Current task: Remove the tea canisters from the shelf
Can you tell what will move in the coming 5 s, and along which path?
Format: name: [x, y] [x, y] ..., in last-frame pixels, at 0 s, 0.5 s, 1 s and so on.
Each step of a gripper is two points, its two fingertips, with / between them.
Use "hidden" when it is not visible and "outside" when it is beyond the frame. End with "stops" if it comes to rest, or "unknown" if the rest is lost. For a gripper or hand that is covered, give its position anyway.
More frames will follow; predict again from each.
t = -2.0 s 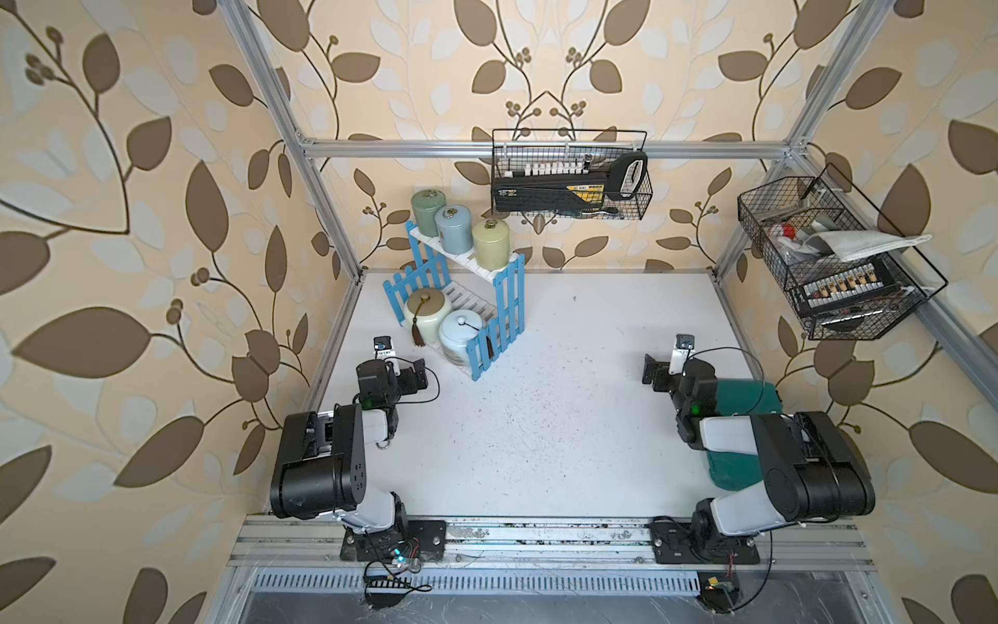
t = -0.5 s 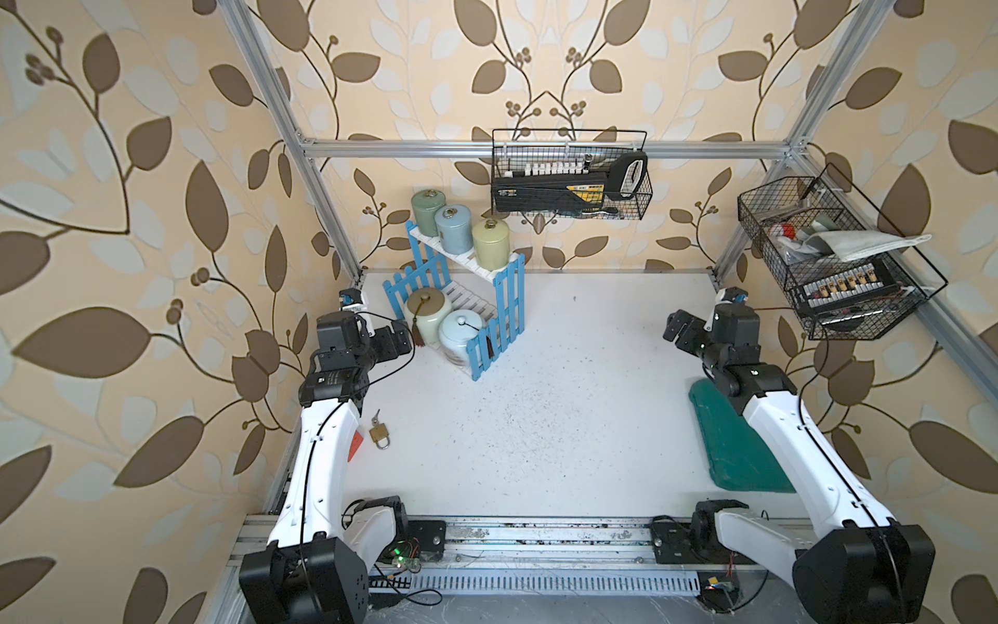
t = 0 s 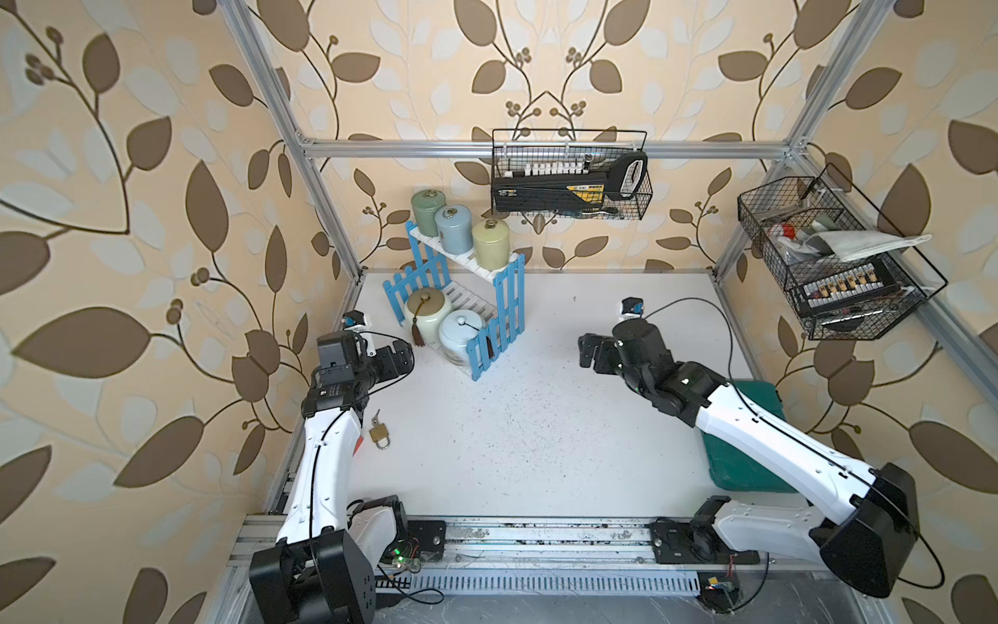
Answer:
blue and white shelf: [458, 300] [458, 300] [458, 300] [458, 300] [461, 300] [469, 302] [477, 304] [491, 305] [510, 305] [528, 304] [550, 301]
small green canister: [429, 212] [429, 212] [429, 212] [429, 212] [430, 213] [435, 218] [439, 225] [450, 235] [465, 241] [485, 239] [510, 234]
small blue canister: [455, 228] [455, 228] [455, 228] [455, 228] [458, 229] [466, 231] [474, 234] [487, 240] [506, 243] [525, 241] [549, 237]
small yellow canister: [491, 243] [491, 243] [491, 243] [491, 243] [495, 242] [506, 240] [518, 239] [533, 239] [551, 238] [570, 236] [594, 234]
large cream canister with tassel: [427, 315] [427, 315] [427, 315] [427, 315] [430, 318] [440, 323] [451, 331] [468, 339] [488, 344] [504, 342] [524, 338]
large pale blue canister: [463, 337] [463, 337] [463, 337] [463, 337] [467, 337] [482, 338] [499, 339] [519, 342] [540, 343] [557, 341] [576, 338]
robot's right gripper: [582, 340]/[622, 345] [506, 355]/[548, 352] [461, 357]/[502, 351] [459, 337]/[498, 335] [471, 338]/[508, 339] [494, 337]/[524, 338] [518, 338]/[534, 339] [548, 337]/[553, 337] [571, 337]/[575, 337] [587, 335]/[591, 336] [609, 334]/[613, 335]

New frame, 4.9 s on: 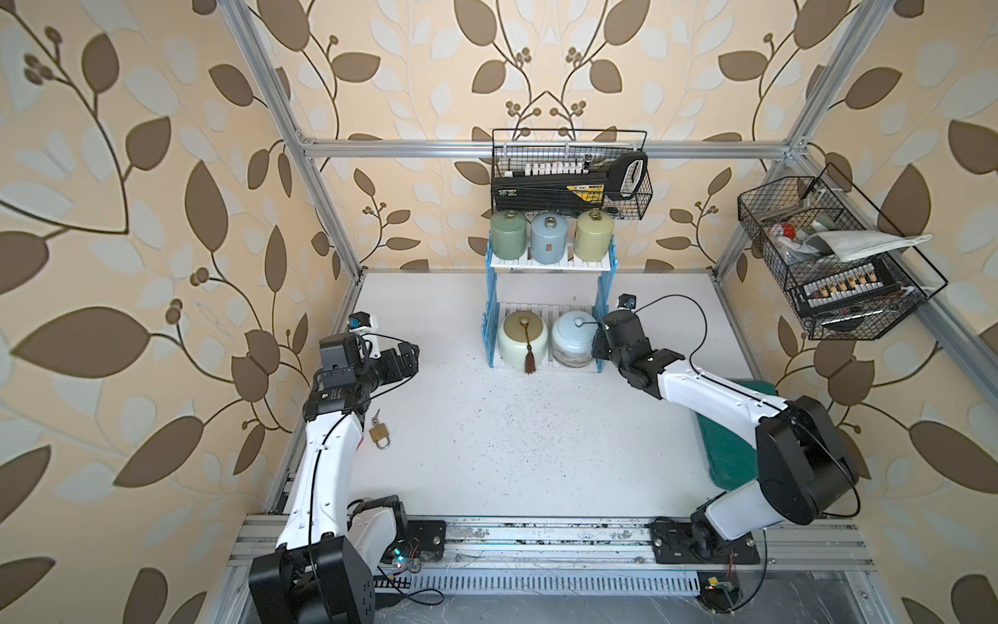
robot's left gripper: [379, 359]/[416, 349] [381, 358]/[417, 349] [387, 356]/[423, 349] [393, 342]/[431, 342] [411, 325]/[448, 339] [421, 302]/[456, 327] [409, 284]/[448, 306] [402, 286]/[440, 304] [401, 289]/[439, 305] stops
robot's right gripper: [606, 334]/[610, 335] [610, 334]/[615, 334] [611, 332]/[618, 333] [609, 341]/[636, 342] [613, 318]/[655, 316] [612, 280]/[657, 272] [598, 242]/[641, 234] [588, 224]/[628, 219] [582, 229]/[621, 224] stops

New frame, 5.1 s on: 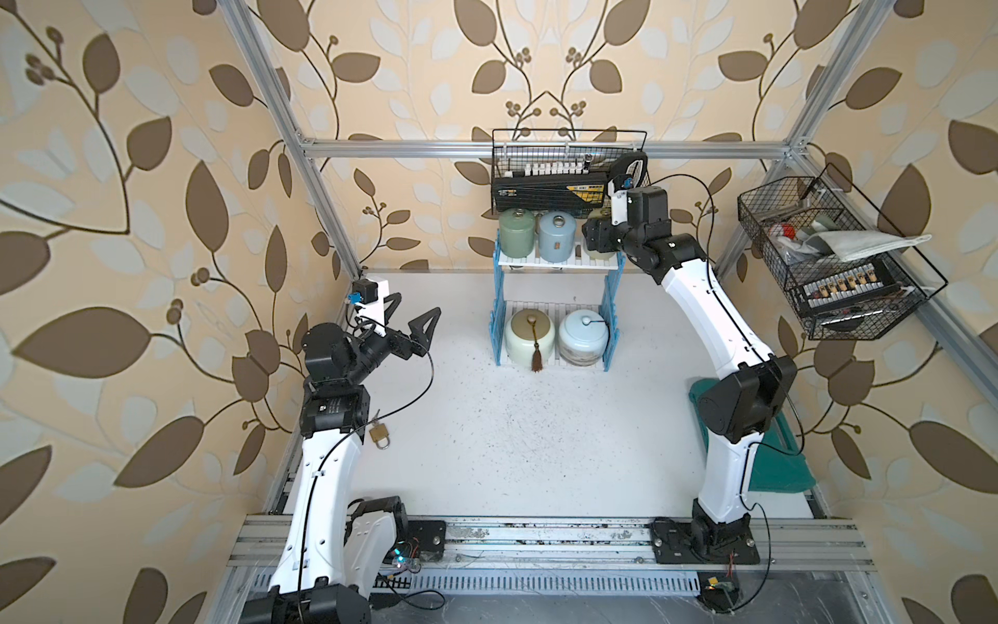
small yellow canister: [600, 234] [607, 239] [624, 257] [650, 298] [654, 338] [649, 377] [647, 395] [647, 401] stops
robot's right gripper: [587, 226]/[619, 224] [592, 231]/[625, 229] [604, 246]/[638, 243] [628, 293]/[665, 288] [634, 334]/[669, 332] [630, 373]/[663, 372] [630, 390]/[663, 391] [632, 393]/[665, 398] [633, 394]/[666, 401] [629, 391]/[669, 399] [634, 377]/[675, 386]

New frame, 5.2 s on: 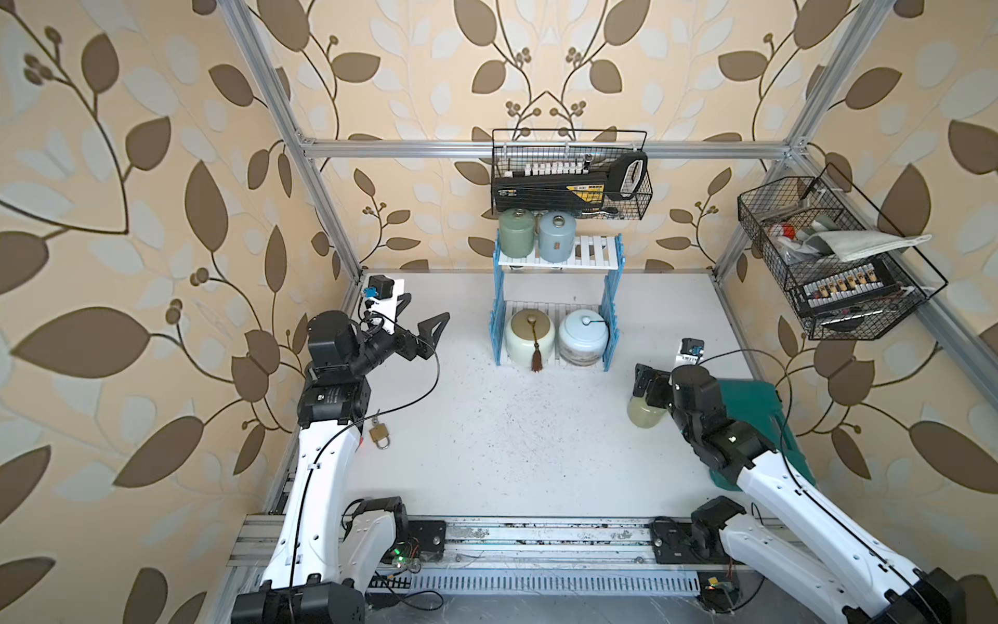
robot's left gripper: [411, 297]/[447, 315] [429, 285]/[462, 305] [451, 263]/[482, 281] [465, 255]/[494, 271] [488, 237]/[515, 254] [495, 219]/[522, 238] [508, 217]/[532, 235] [514, 212]/[536, 228] [515, 211]/[535, 229] [510, 219]/[531, 236] [508, 218]/[531, 239]
robot's right gripper: [639, 367]/[681, 375] [644, 361]/[690, 357] [646, 386]/[690, 371] [647, 400]/[691, 381] stops

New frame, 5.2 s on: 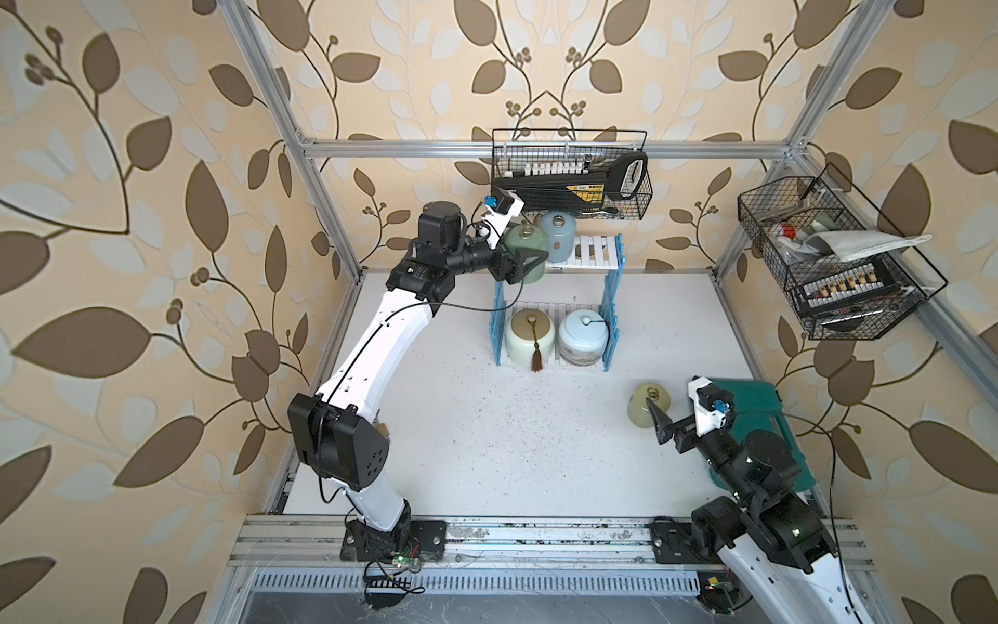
small green canister: [524, 253] [552, 306] [574, 344] [584, 374] [588, 393] [600, 401] [607, 403] stops
robot's left gripper: [526, 230]/[547, 254] [565, 282]/[581, 312] [585, 320]/[598, 351] [590, 355]/[601, 386] [596, 373]/[606, 401] [610, 381]/[618, 410] [617, 384]/[625, 414] [618, 380]/[626, 416] [614, 382]/[623, 421] [602, 365]/[615, 408] [572, 355]/[589, 397]

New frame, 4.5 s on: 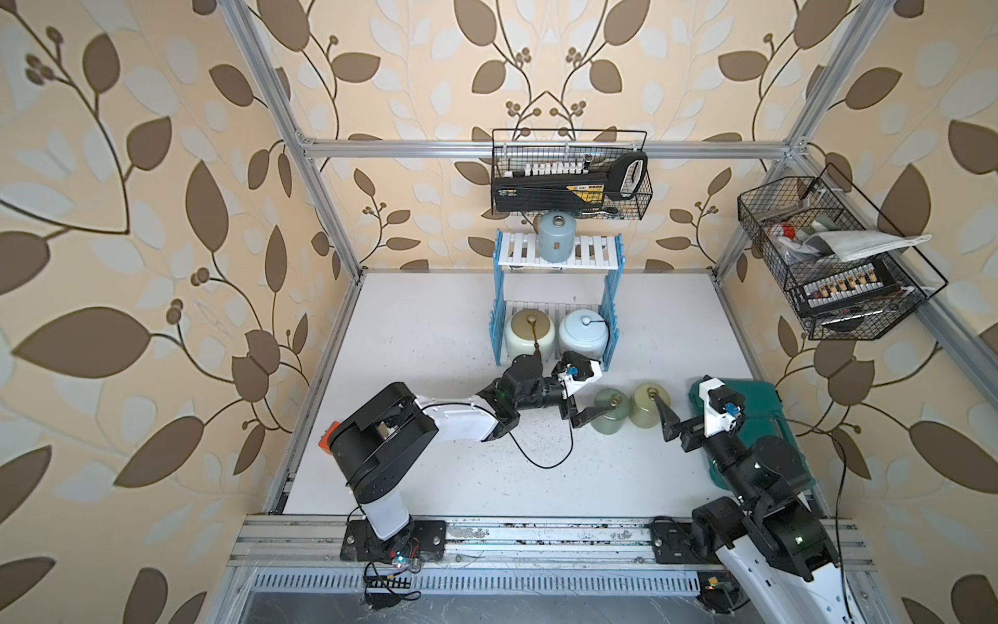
small blue canister: [555, 236] [555, 236] [555, 236] [555, 236] [555, 236] [555, 236] [554, 236] [553, 236] [552, 236] [546, 249] [543, 257]
robot's left gripper: [601, 365]/[614, 408] [566, 353]/[584, 394] [492, 321]/[518, 350] [447, 325]/[478, 346] [416, 349]/[452, 358] [407, 353]/[445, 359] stops
robot's right gripper: [656, 396]/[702, 379] [654, 395]/[698, 379] [643, 382]/[685, 365] [622, 343]/[662, 326] [576, 297]/[616, 280] [553, 256]/[594, 244] [538, 237]/[578, 227] [538, 228]/[578, 221] [540, 225]/[572, 219] [529, 234]/[560, 227] [517, 257]/[551, 243]

